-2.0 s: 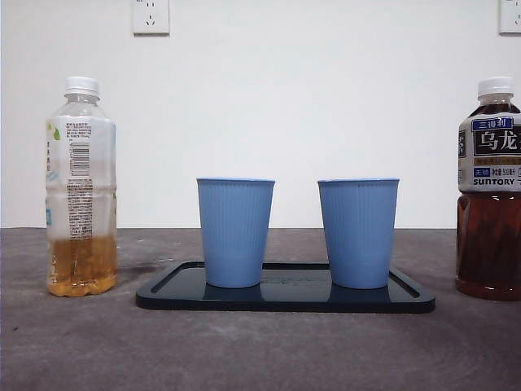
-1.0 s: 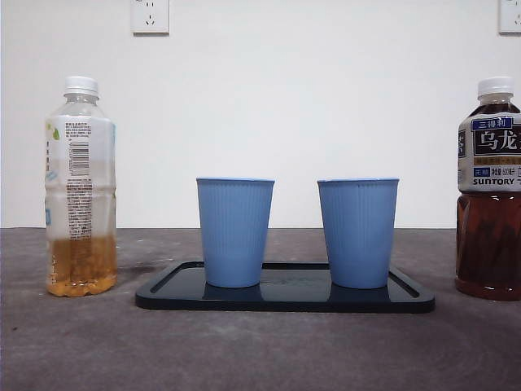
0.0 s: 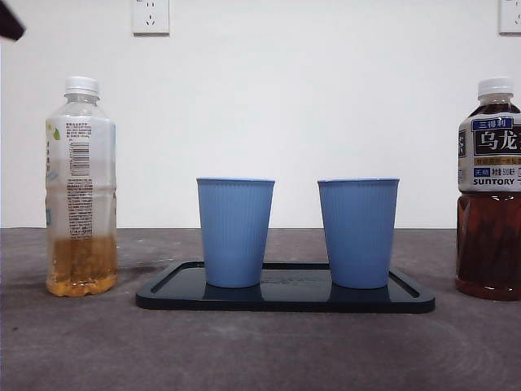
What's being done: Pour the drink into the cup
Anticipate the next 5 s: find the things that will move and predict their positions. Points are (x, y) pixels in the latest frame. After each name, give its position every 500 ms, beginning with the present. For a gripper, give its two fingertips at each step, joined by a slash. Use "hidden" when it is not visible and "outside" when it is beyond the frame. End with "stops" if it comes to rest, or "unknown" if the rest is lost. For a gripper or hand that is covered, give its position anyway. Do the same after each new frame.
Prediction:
dark oolong tea bottle: (493, 192) (493, 192) (493, 192) (493, 192) (493, 192) (493, 192) (493, 192) (493, 192) (499, 193) (493, 194) (498, 138)
left gripper: (22, 35)/(37, 0) (33, 22)/(47, 0) (24, 32)/(54, 0) (20, 37)/(54, 0) (8, 53)/(49, 0) (9, 53)/(49, 0) (14, 52)/(53, 0) (14, 52)/(53, 0) (14, 52)/(53, 0) (14, 53)/(53, 0) (9, 58)/(50, 0)
right gripper: outside outside outside outside (506, 59)/(519, 81) (477, 132)/(519, 148) (460, 149)/(519, 163) (450, 167)/(519, 177) (455, 168)/(519, 175) (451, 168)/(516, 173) (444, 126)/(502, 118)

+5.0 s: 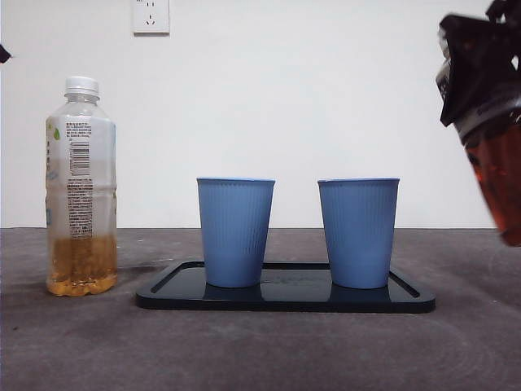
dark oolong tea bottle: (498, 135) (479, 123) (467, 120) (462, 111) (458, 111) (459, 102) (484, 92) (494, 131) (479, 172) (474, 190) (472, 192)
right gripper: (444, 124)/(501, 116) (448, 146)/(479, 106) (452, 159)/(459, 108) (456, 152)/(448, 103) (454, 153)/(445, 103) (438, 134)/(451, 90) (438, 94)/(489, 74) (451, 117)/(510, 115) (438, 154)/(501, 158) (433, 169)/(496, 173) (423, 156)/(496, 163)

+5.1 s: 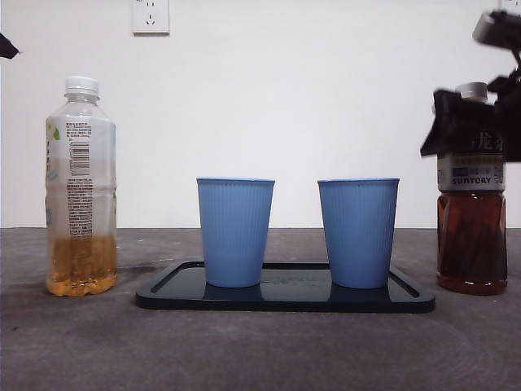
clear bottle of amber drink: (81, 191) (81, 191) (81, 191) (81, 191) (81, 191) (81, 191) (79, 191) (54, 185) (39, 167) (87, 142) (104, 139)
left gripper: (16, 55)/(55, 0) (16, 55)/(55, 0) (7, 59)/(59, 5) (1, 113)/(57, 77) (24, 164)/(98, 143) (50, 189)/(123, 177) (53, 189)/(116, 183) (35, 176)/(92, 176) (34, 151)/(68, 180) (95, 122)/(109, 166) (118, 124)/(117, 166)
right gripper: (422, 154)/(497, 161) (449, 113)/(514, 129) outside outside outside outside outside outside outside outside outside

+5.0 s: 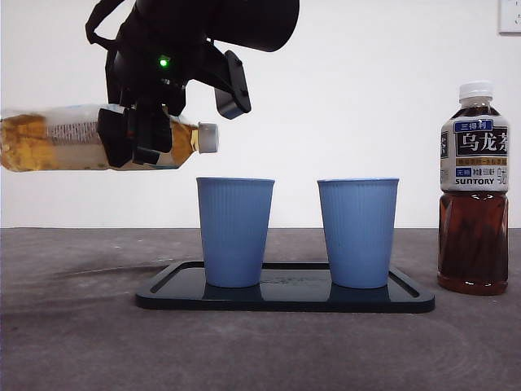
clear bottle of amber drink: (104, 139) (105, 132) (99, 126) (87, 120) (87, 166) (95, 187) (99, 190) stops
left gripper: (118, 124)/(117, 166) (124, 118)/(117, 161) (105, 112)/(119, 145) (70, 104)/(118, 122) (62, 156)/(119, 162) (69, 179)/(126, 181) (59, 154)/(127, 150) (31, 57)/(95, 15) outside outside outside

